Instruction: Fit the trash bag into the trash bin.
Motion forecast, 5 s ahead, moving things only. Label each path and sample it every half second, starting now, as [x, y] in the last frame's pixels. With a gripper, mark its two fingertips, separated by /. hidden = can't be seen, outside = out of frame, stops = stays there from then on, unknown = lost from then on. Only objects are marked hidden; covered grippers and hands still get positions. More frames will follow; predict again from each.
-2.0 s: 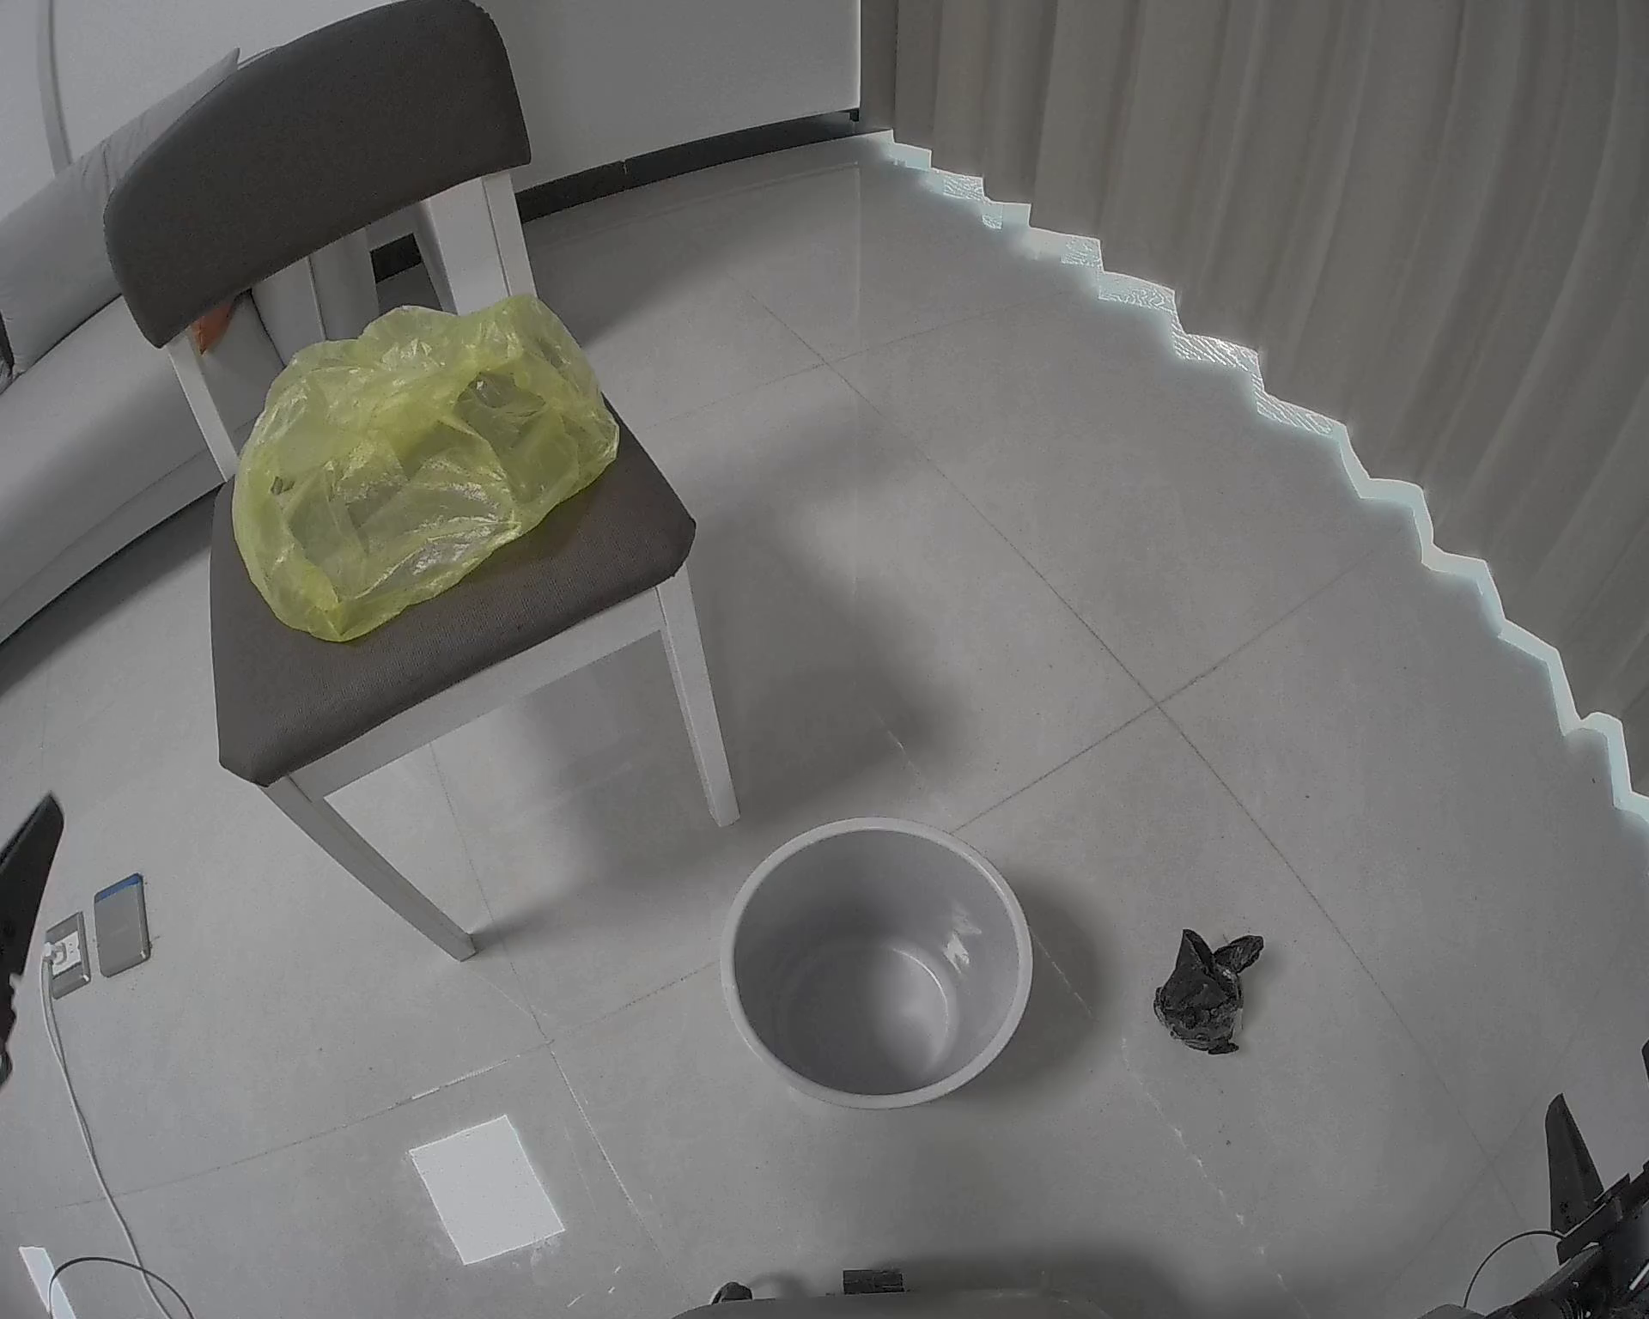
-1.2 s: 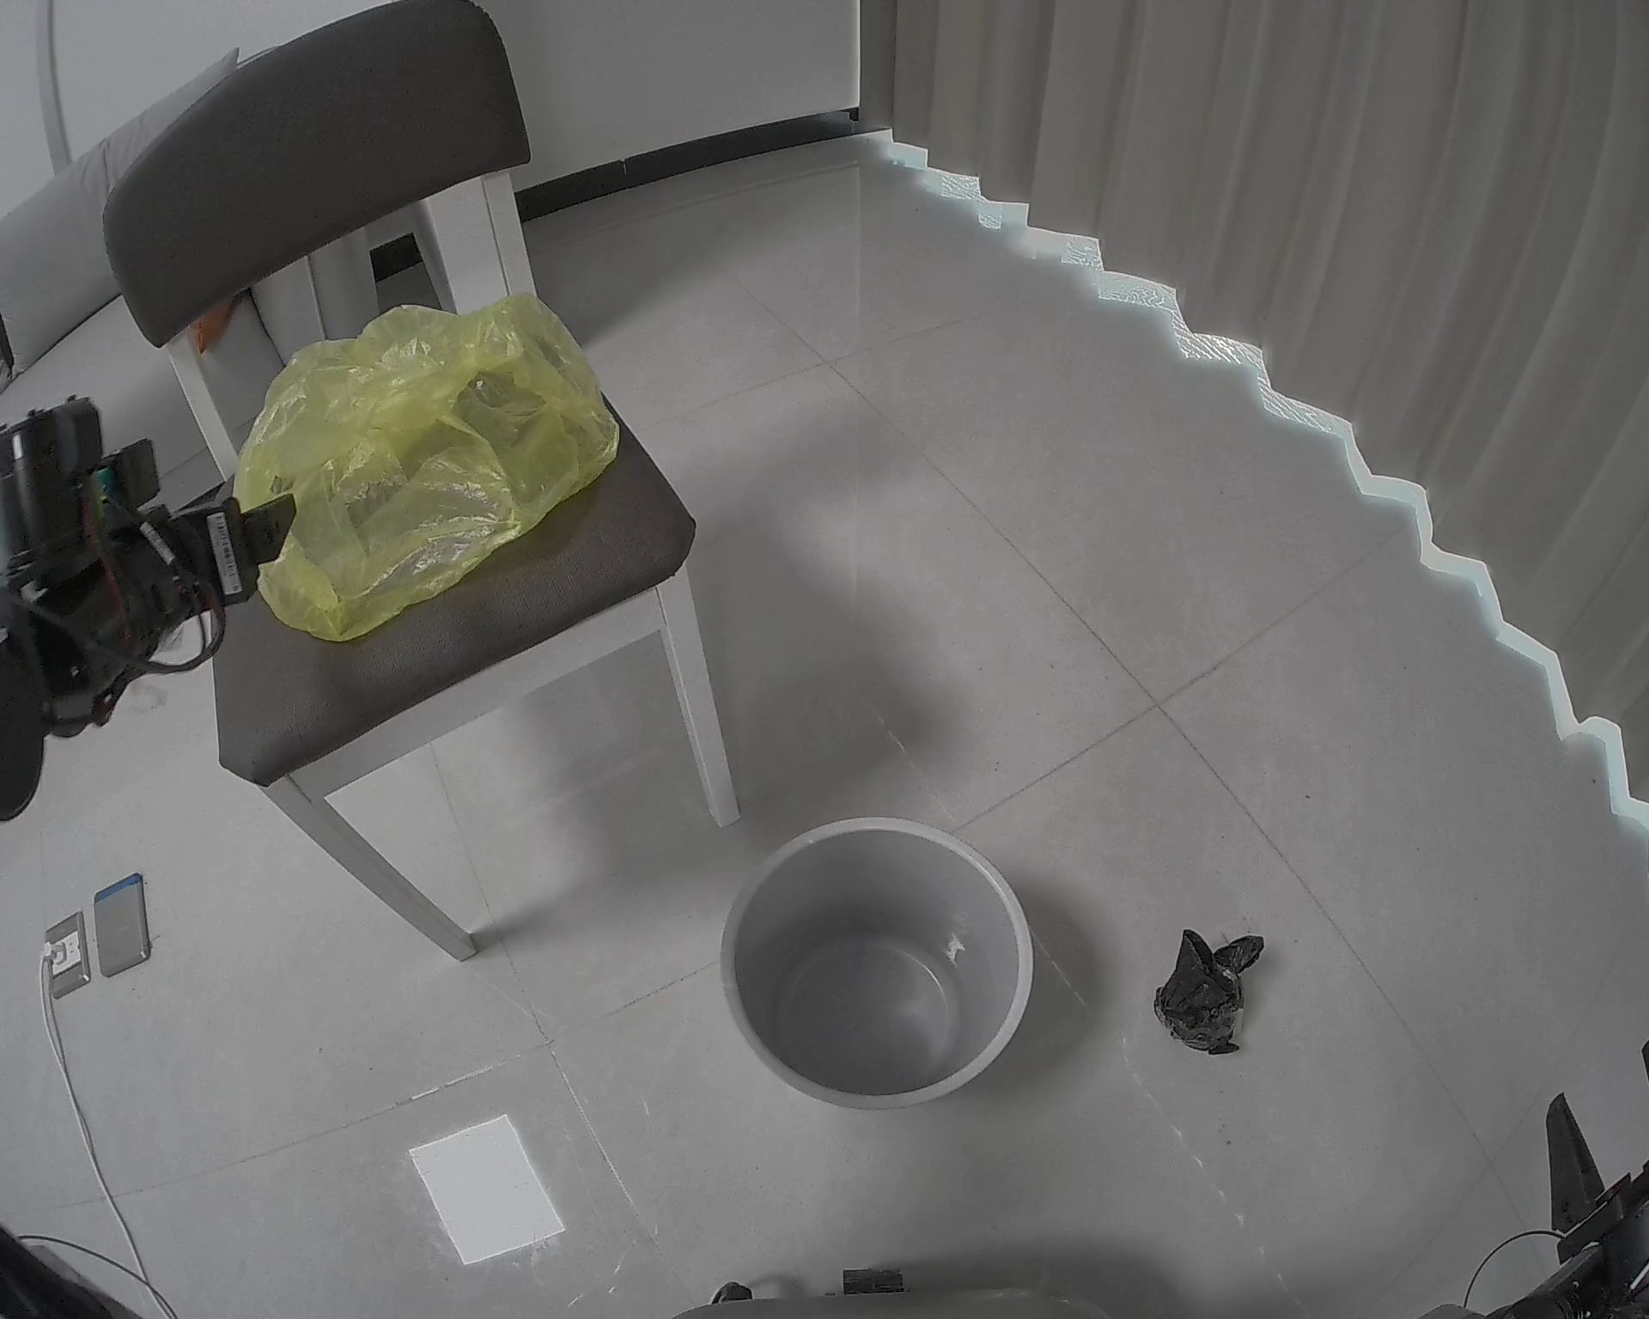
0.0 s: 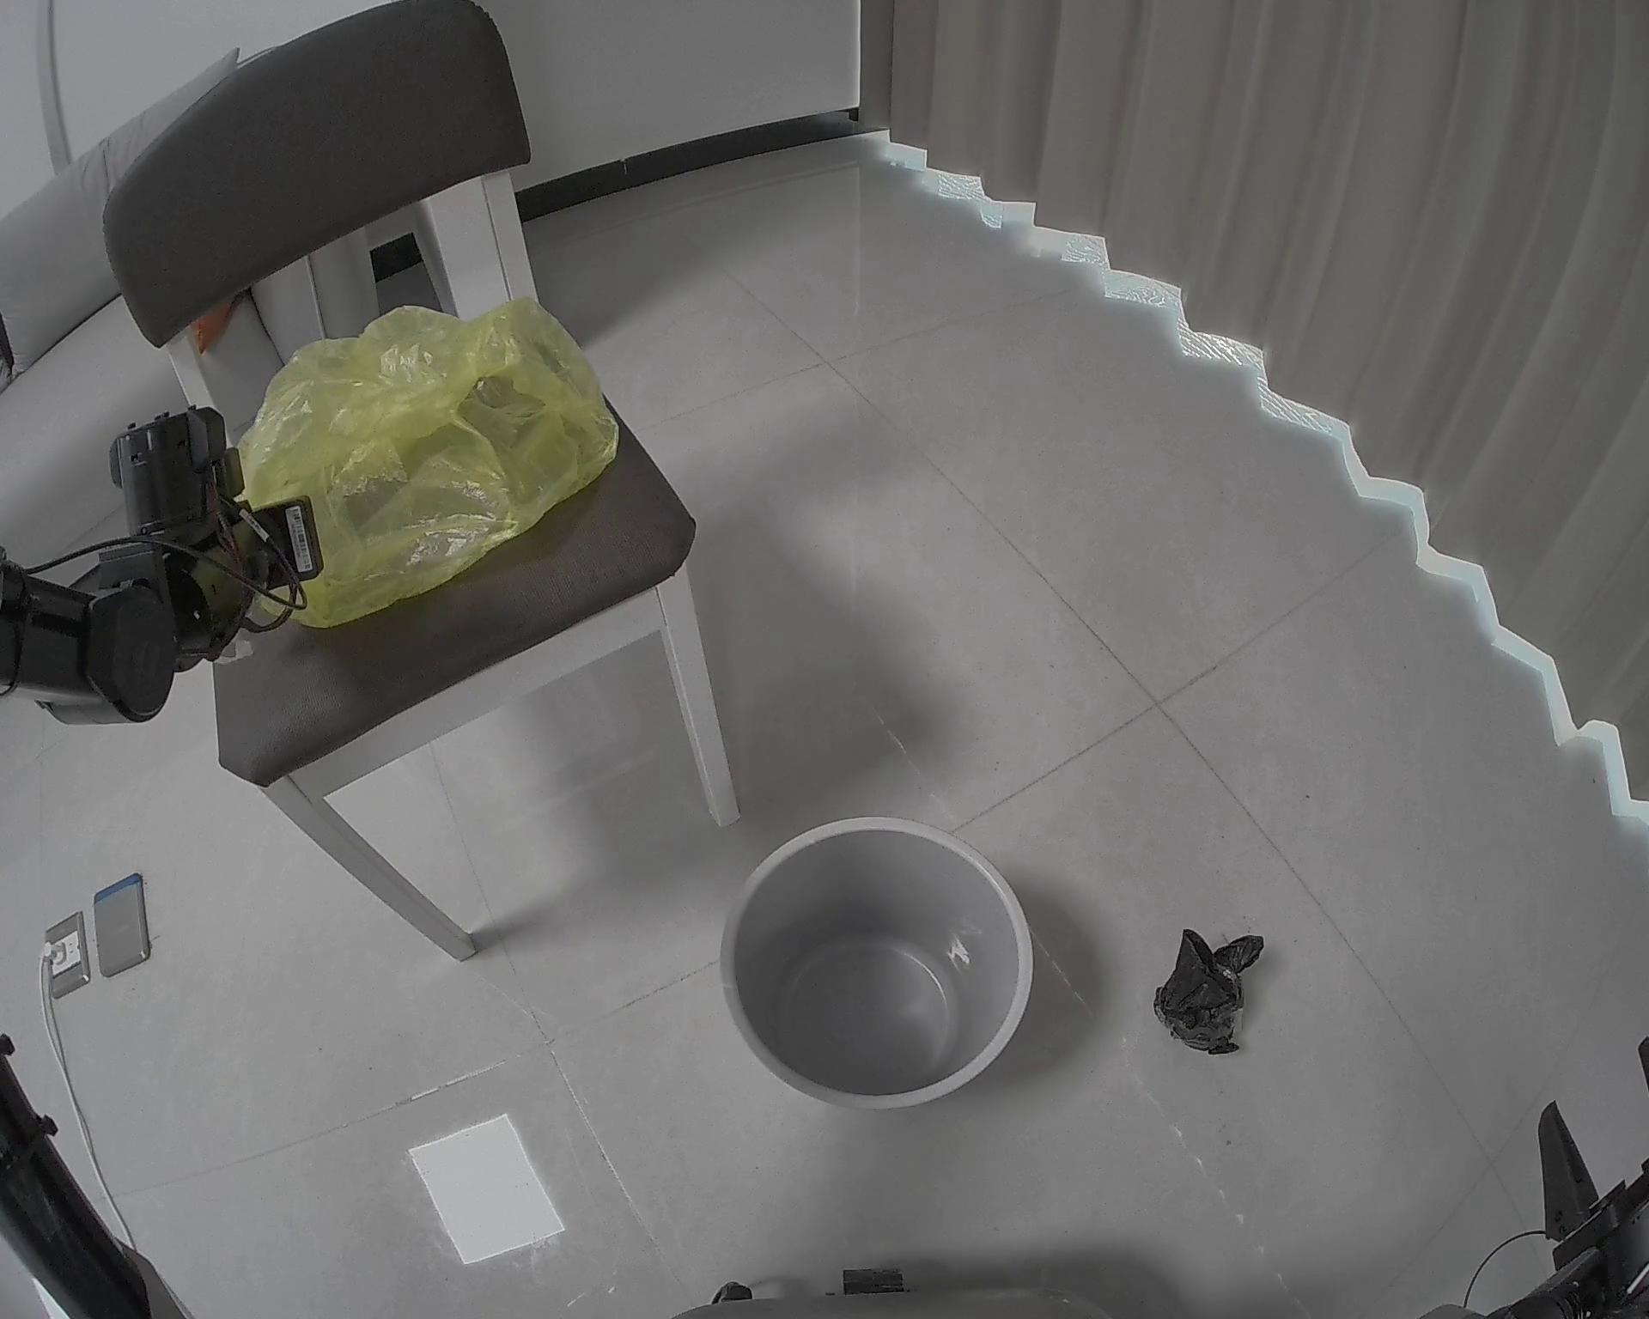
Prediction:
yellow plastic trash bag: [425, 459] [547, 463] [670, 468] [776, 474] [816, 488] [857, 502] [906, 523] [919, 569] [911, 703] [903, 811] [904, 880]
robot's left gripper: [282, 531]/[288, 530] [359, 449]/[365, 449] [451, 391]/[458, 396] [567, 318]/[575, 328] [640, 265]/[650, 274] [677, 208]/[687, 216] [726, 217]/[737, 225] [733, 277]/[744, 283] [688, 562]/[700, 565] [722, 761]/[731, 761] [749, 876]/[757, 876]
robot's right gripper: [1556, 1103]/[1646, 1045] outside [1562, 670]/[1621, 647] [1265, 585]/[1355, 563] [1222, 632]/[1312, 590] [1173, 773]/[1265, 693] [1093, 652]/[1201, 617] [1143, 660]/[1148, 659] [1128, 704]/[1134, 702] [1073, 818]/[1079, 817] [1057, 878]/[1062, 877]

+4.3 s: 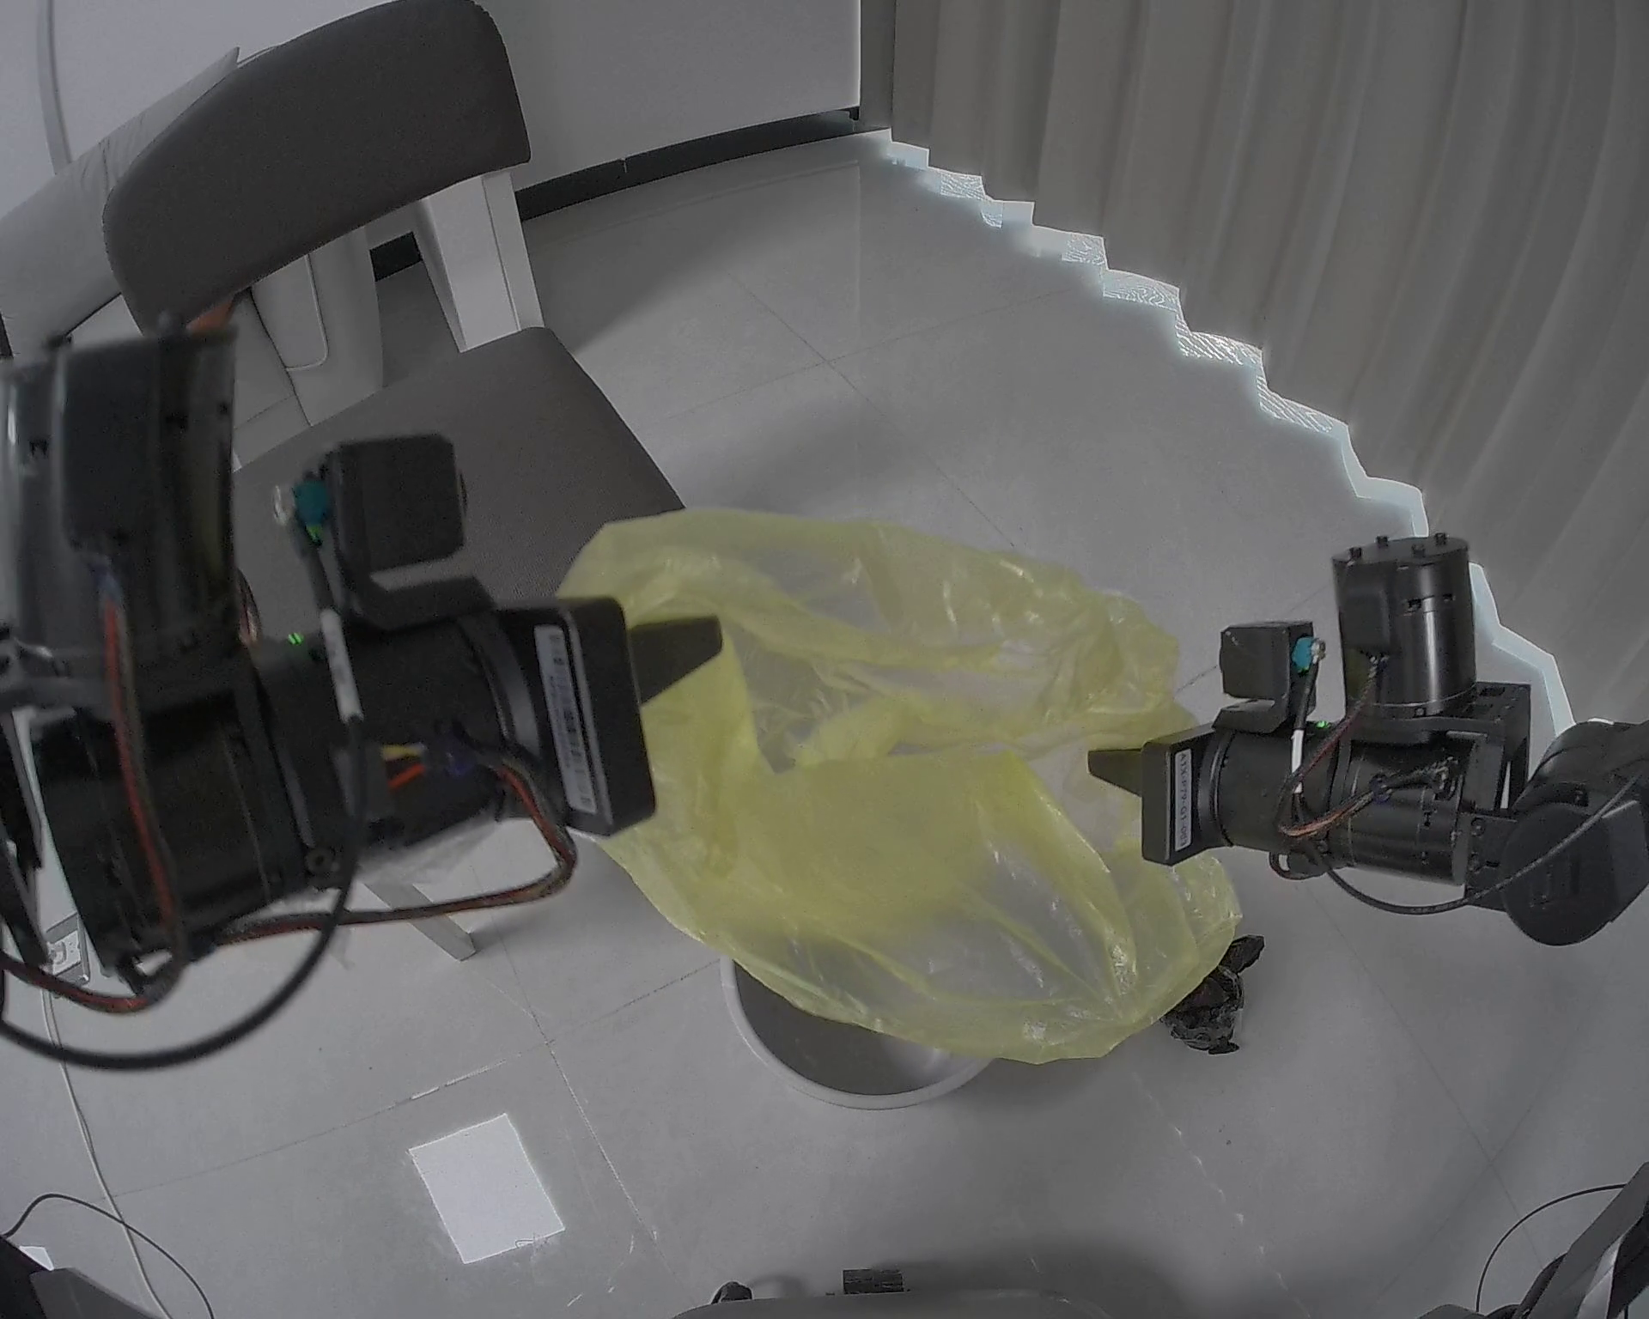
yellow plastic trash bag: [902, 783] [904, 852] [905, 921] [903, 979] [884, 989] [875, 975] [868, 958] stops
robot's left gripper: [711, 654]/[722, 655] [737, 831]/[745, 831] [770, 908]/[778, 907] [744, 946]/[751, 945] [735, 984]/[742, 983] [732, 930]/[738, 930] [709, 905]/[715, 904] [701, 867]/[706, 866] [641, 899]/[744, 872] [569, 937]/[677, 916] [587, 895]/[691, 875]
robot's right gripper: [1095, 762]/[1101, 760] [1049, 856]/[1054, 854] [1067, 905]/[1072, 903] [1039, 918]/[1044, 916] [1004, 948]/[1060, 931] [971, 875]/[1073, 841] [967, 881]/[1069, 846] [985, 873]/[1087, 841] [1045, 853]/[1143, 828] [1078, 853]/[1174, 831] [1079, 861]/[1176, 837]

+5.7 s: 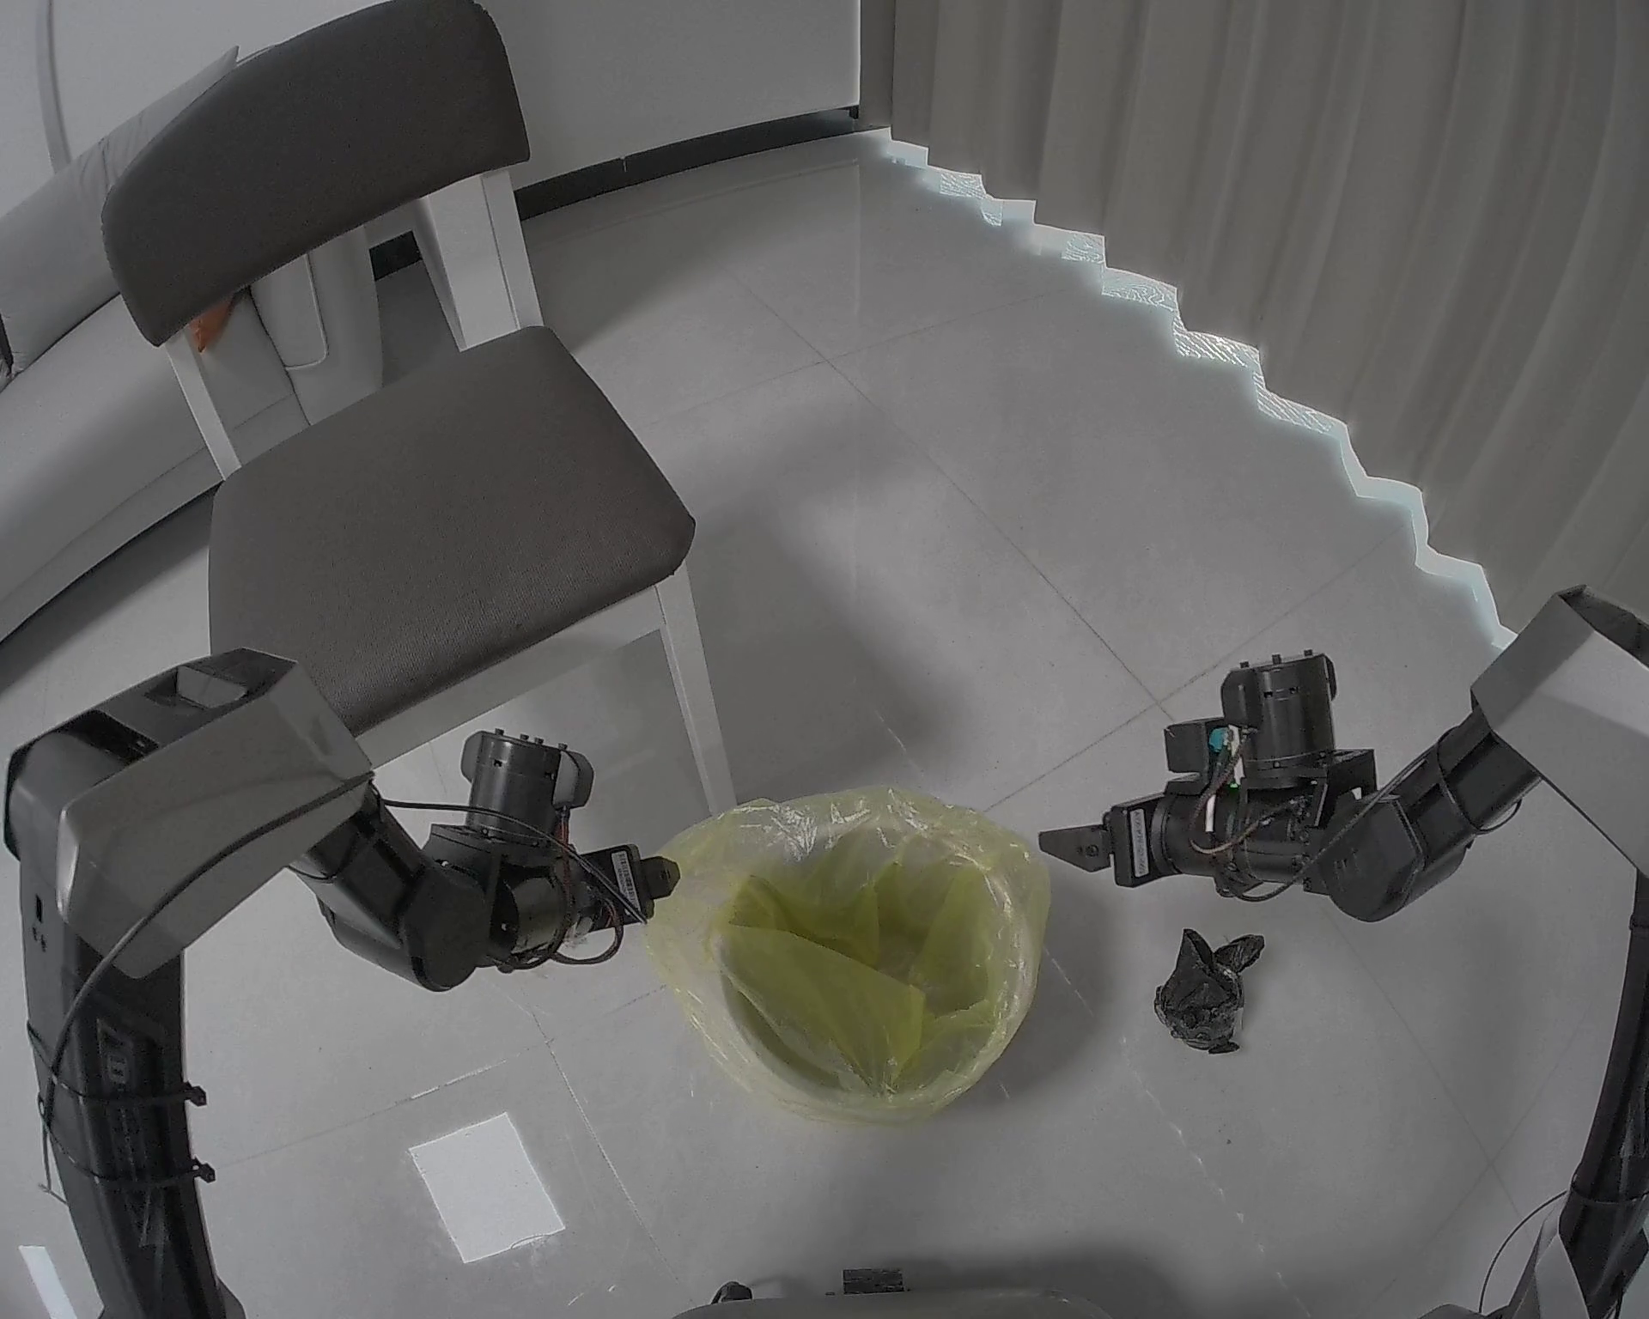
robot's left gripper: [566, 904]/[675, 883] [603, 938]/[720, 922] [626, 980]/[740, 973] [602, 976]/[716, 966] [586, 933]/[699, 917] [577, 921]/[684, 903] [586, 934]/[690, 917] [541, 893]/[646, 869] [512, 872]/[620, 845] [512, 864]/[620, 837] [514, 877]/[623, 851]
robot's right gripper: [1043, 841]/[1142, 816] [932, 865]/[1032, 832] [937, 874]/[1034, 844] [962, 863]/[1058, 837] [996, 865]/[1090, 842] [1007, 868]/[1099, 846] [999, 853]/[1094, 832] [1094, 874]/[1186, 849] [1156, 902]/[1240, 876] [1162, 939]/[1243, 912] [1164, 931]/[1244, 900]

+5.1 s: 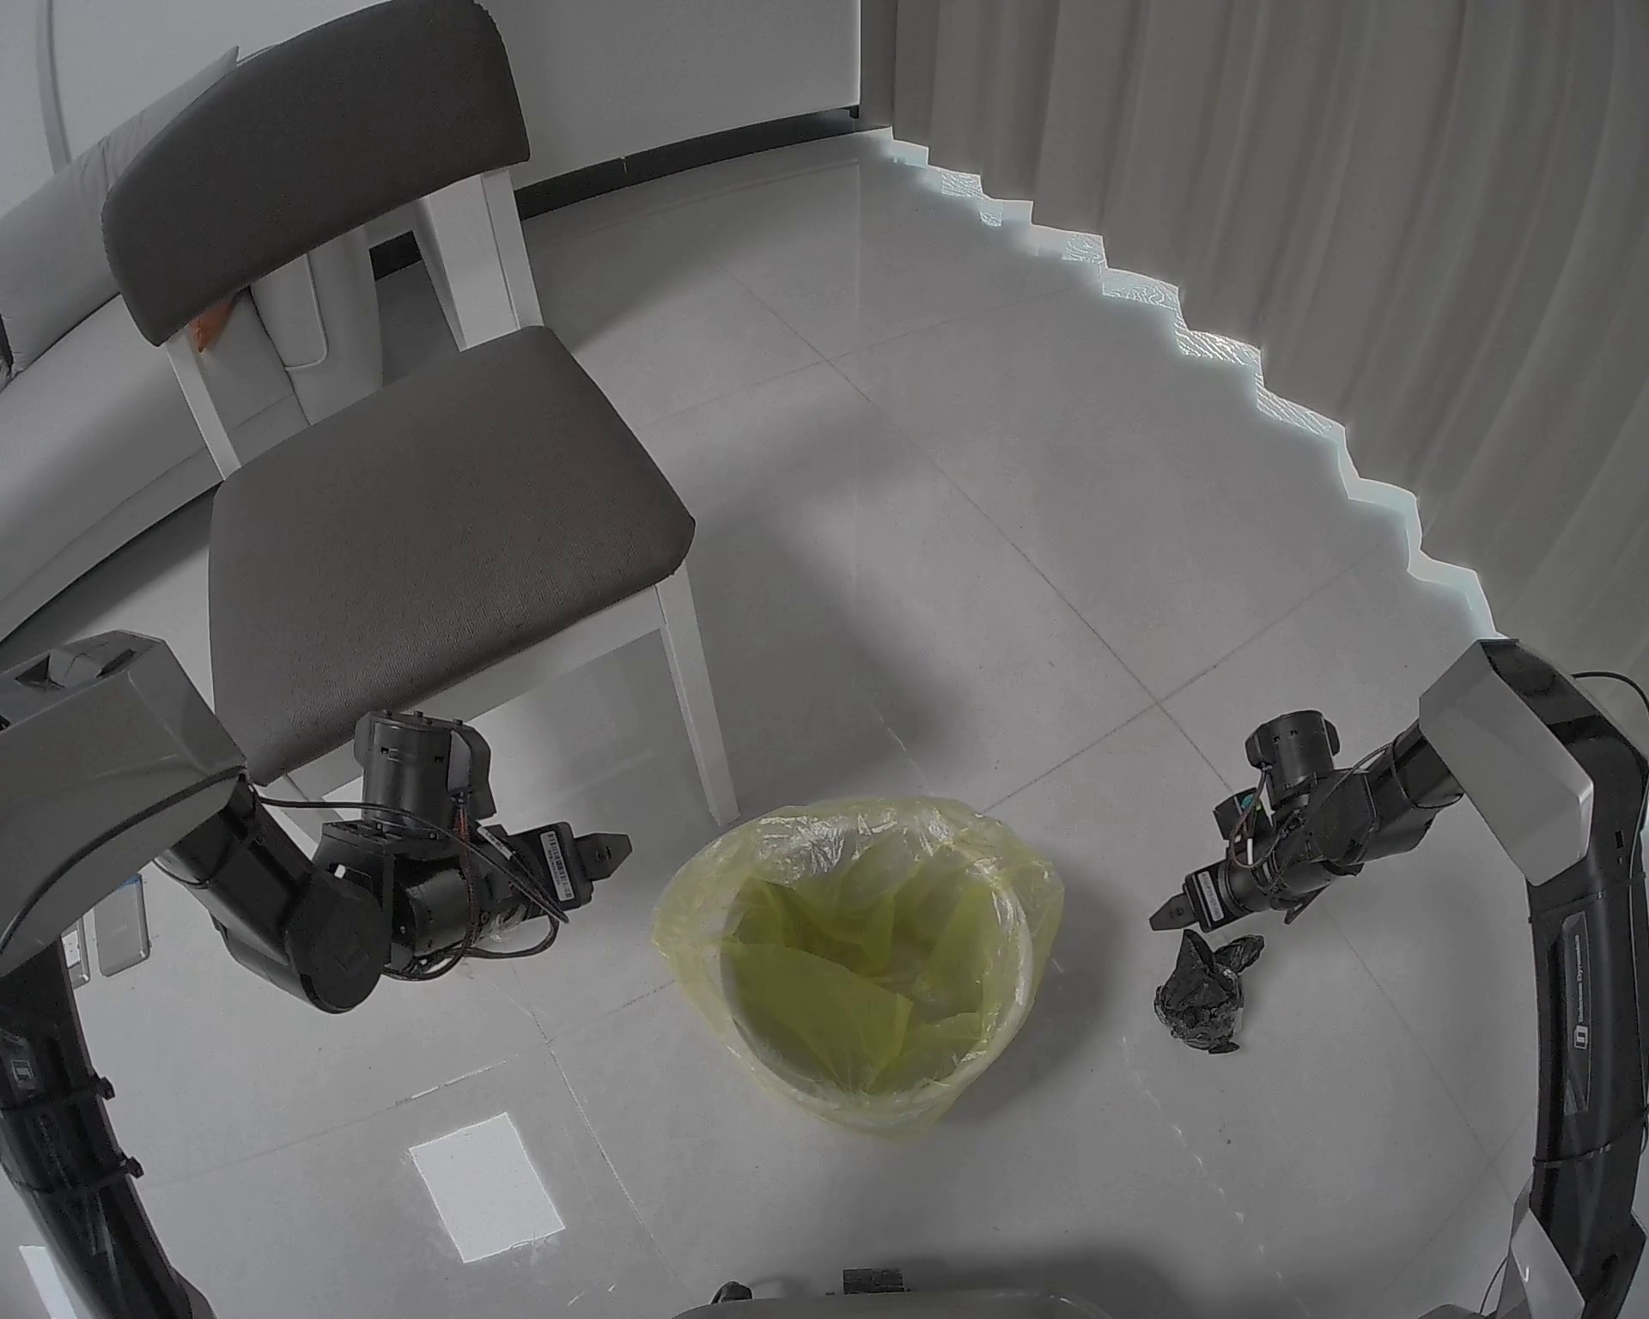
crumpled black plastic: [1206, 992] [1206, 992] [1206, 992] [1206, 992] [1206, 992] [1206, 992] [1206, 992] [1206, 992] [1206, 992] [1206, 982] [1206, 956]
robot's left gripper: [518, 881]/[627, 857] [579, 928]/[687, 911] [588, 963]/[692, 949] [602, 969]/[704, 958] [602, 967]/[704, 956] [603, 961]/[705, 950] [590, 941]/[694, 929] [580, 939]/[685, 925] [575, 939]/[680, 926] [575, 932]/[680, 918] [580, 919]/[688, 904]
robot's right gripper: [1156, 924]/[1237, 892] [1052, 900]/[1142, 861] [1029, 887]/[1121, 845] [1042, 886]/[1133, 847] [1038, 872]/[1129, 835] [1013, 895]/[1101, 857] [1087, 904]/[1172, 871] [1150, 932]/[1232, 895] [1162, 956]/[1238, 910] [1167, 961]/[1236, 909] [1211, 939]/[1215, 937]

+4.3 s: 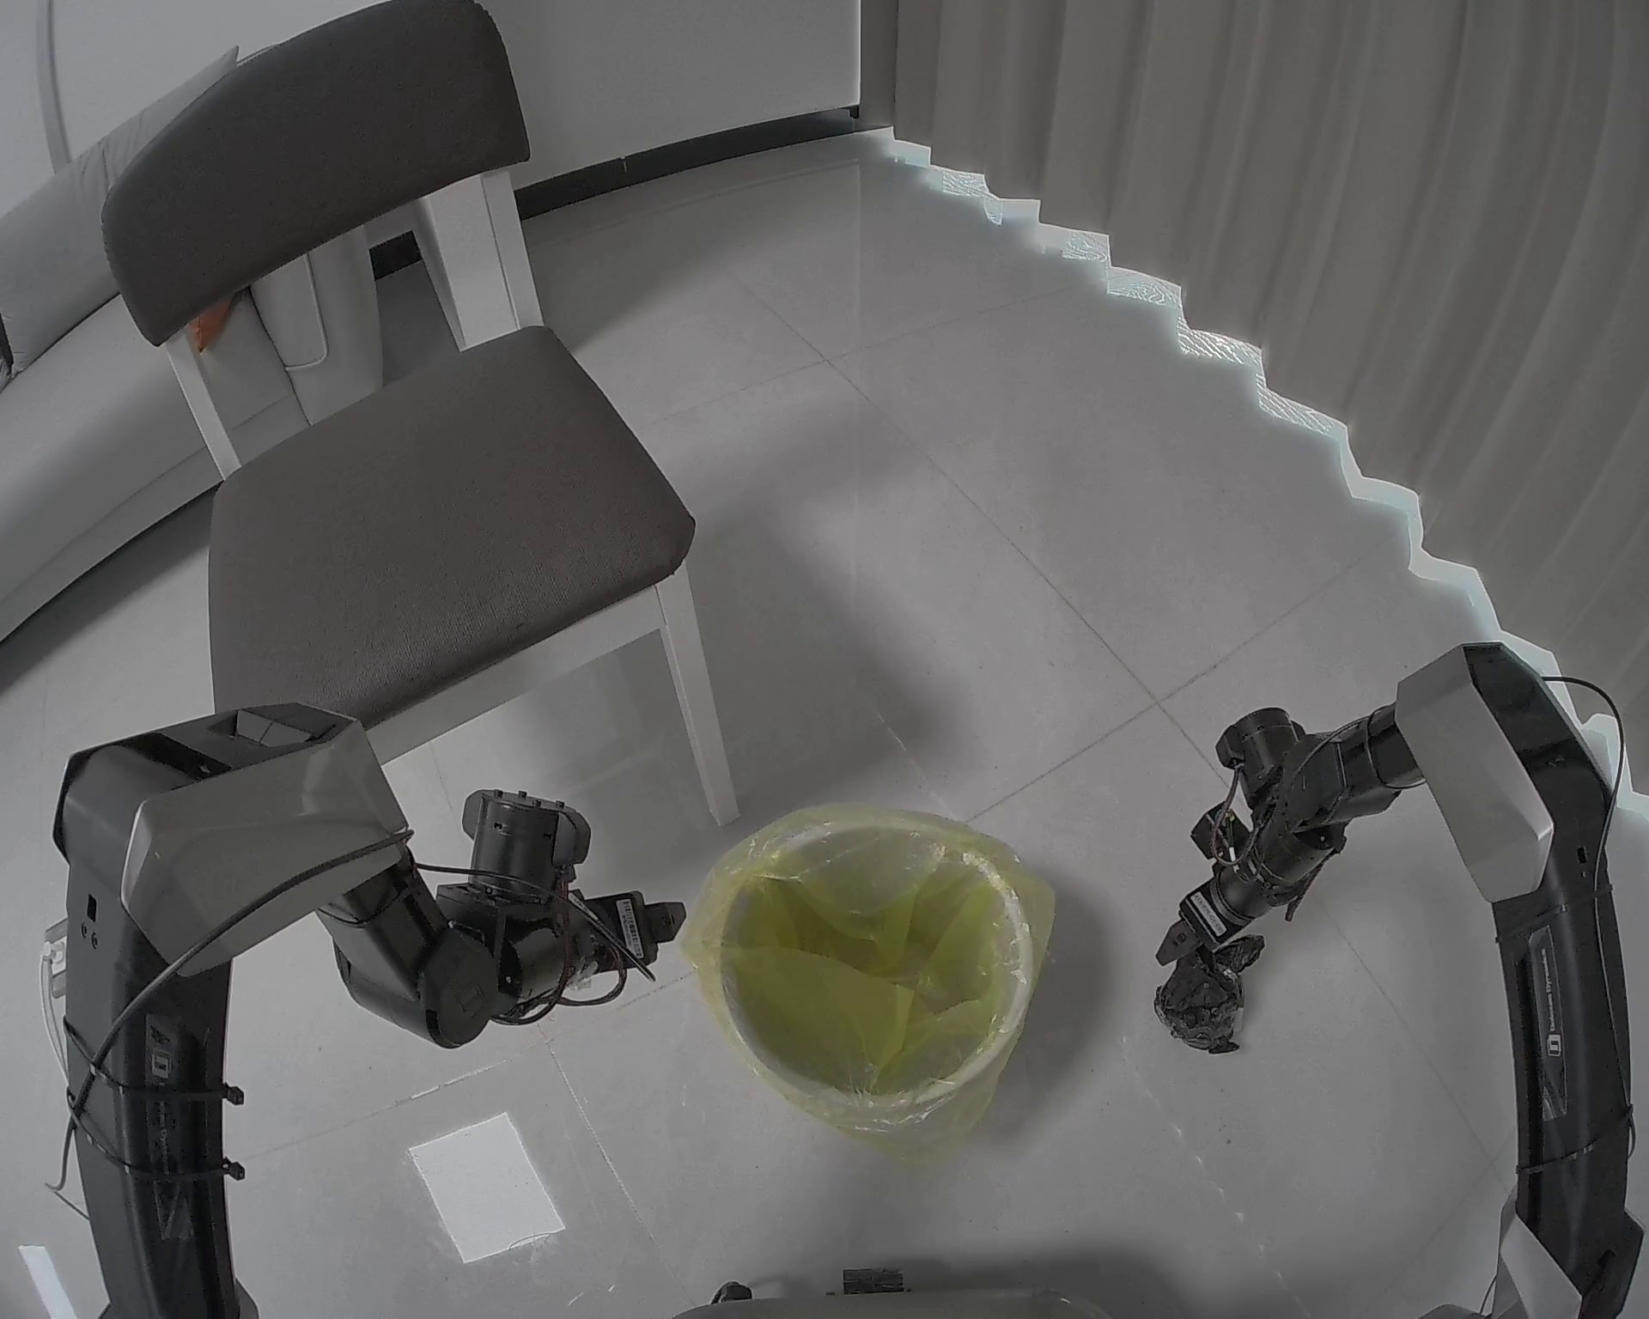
crumpled black plastic: [1206, 992] [1206, 966] [1206, 940] [1225, 900] [1042, 869] [976, 894] [936, 933] [914, 983] [907, 1011] [903, 1020] [890, 1019]
robot's left gripper: [576, 935]/[681, 921] [579, 923]/[686, 908] [578, 918]/[686, 904] [564, 917]/[674, 903] [533, 911]/[645, 896] [524, 899]/[636, 882] [523, 899]/[634, 882] [526, 907]/[636, 890] stops
robot's right gripper: [1166, 960]/[1239, 911] [1200, 939]/[1211, 931] [1229, 921]/[1233, 919] [1265, 827]/[1268, 824] [1120, 761]/[1124, 756] [973, 806]/[977, 800] [930, 871]/[934, 866] [891, 952]/[895, 947] [868, 988]/[872, 982] [900, 957]/[904, 952] [872, 966]/[876, 962]

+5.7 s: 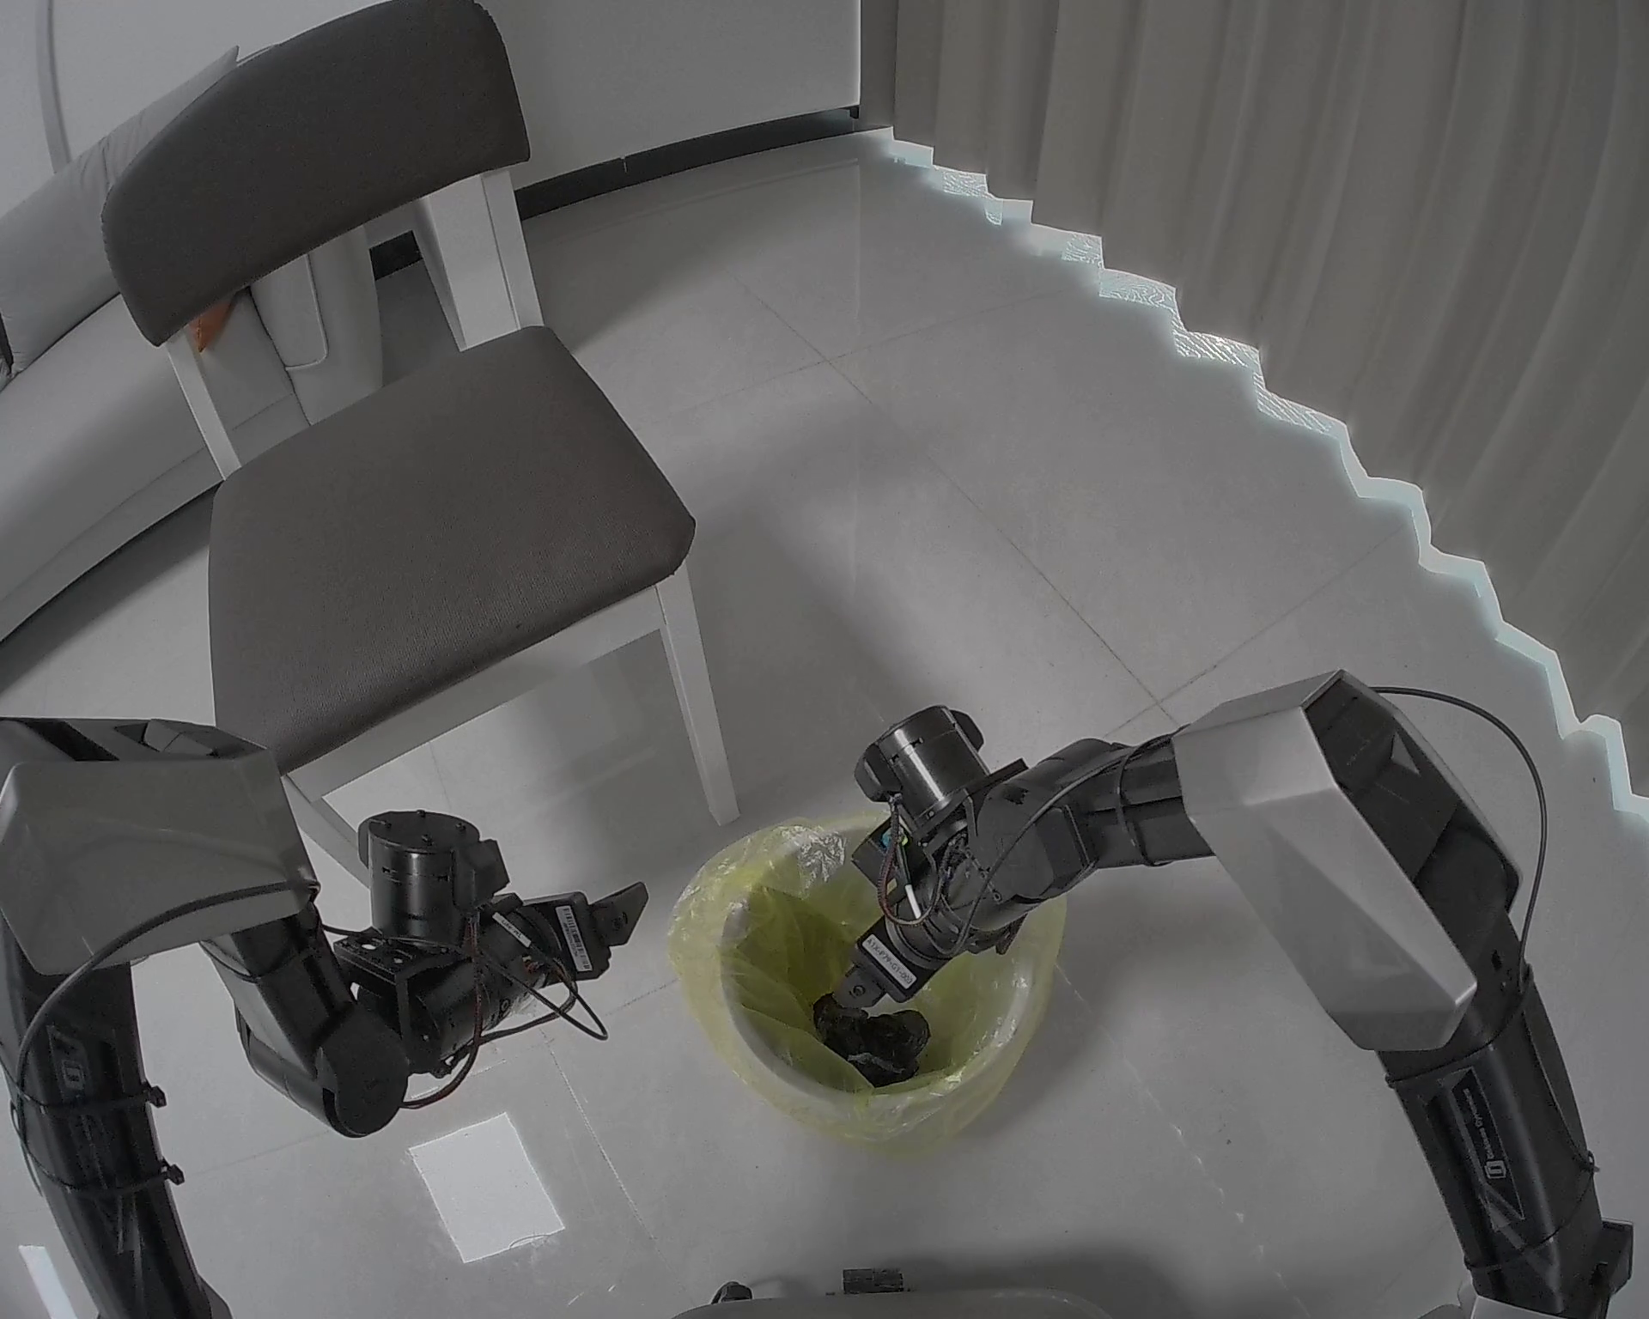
robot's left gripper: [534, 916]/[644, 902] [572, 935]/[679, 925] [613, 919]/[716, 911] [628, 911]/[728, 904] [550, 855]/[656, 840] [428, 775]/[546, 750] [236, 780]/[348, 760] [73, 943]/[146, 965] [80, 1090]/[154, 1158] [111, 1121]/[208, 1177] [67, 1110]/[165, 1138]
robot's right gripper: [846, 994]/[930, 916] [924, 895]/[1021, 814] [1097, 784]/[1203, 703] [1135, 771]/[1245, 685] [1199, 736]/[1311, 669] [1319, 692]/[1435, 657] [1546, 823]/[1639, 786] [1645, 1017]/outside [1646, 1065]/outside [1625, 1044]/outside [1587, 1072]/outside

